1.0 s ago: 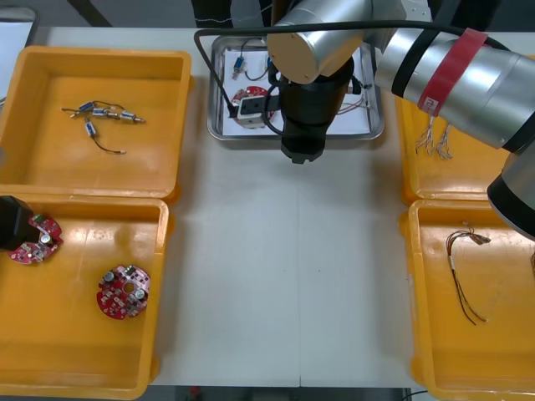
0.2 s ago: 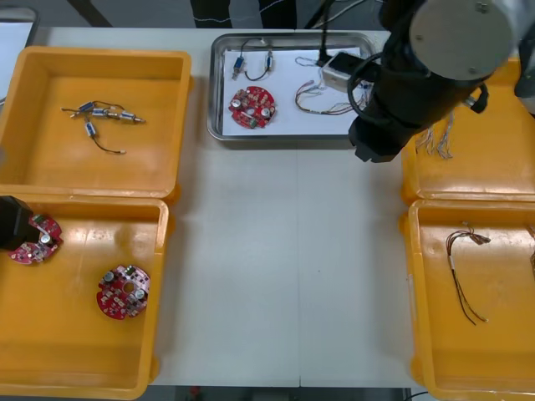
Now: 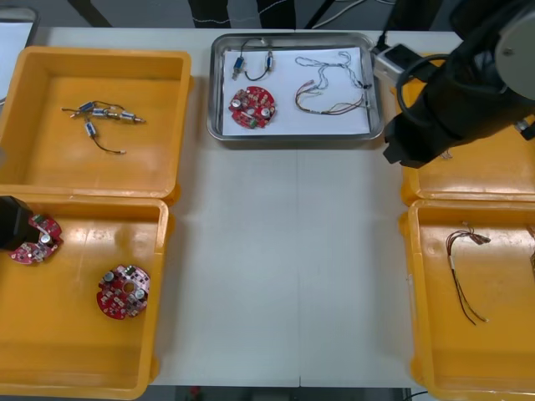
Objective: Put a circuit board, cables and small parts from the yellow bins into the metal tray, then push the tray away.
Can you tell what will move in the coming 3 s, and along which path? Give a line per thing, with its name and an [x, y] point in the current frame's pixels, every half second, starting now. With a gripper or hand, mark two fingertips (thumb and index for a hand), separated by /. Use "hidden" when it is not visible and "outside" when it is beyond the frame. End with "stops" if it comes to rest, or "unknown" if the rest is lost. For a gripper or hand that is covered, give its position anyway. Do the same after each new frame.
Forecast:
metal tray lined with white paper: [295, 86] [295, 86] [295, 86] [295, 86] [295, 86] [288, 55] [288, 0]
round red circuit board: [252, 107] [252, 107] [252, 107] [252, 107] [252, 107] [247, 75] [242, 0]
black wire with two blue components: [252, 61] [252, 61] [252, 61] [252, 61] [252, 61] [250, 28] hidden
multicolored cable bundle: [329, 99] [329, 99] [329, 99] [329, 99] [329, 99] [323, 70] [324, 0]
gray twisted cable: [332, 71] [332, 71] [332, 71] [332, 71] [332, 71] [328, 40] hidden
right gripper: [388, 160]/[395, 149] [475, 173]/[480, 161] [526, 196]/[529, 184] outside outside outside outside
human hand: outside outside outside [296, 7]/[311, 9] [295, 39]/[320, 33] [296, 7]/[317, 3] outside

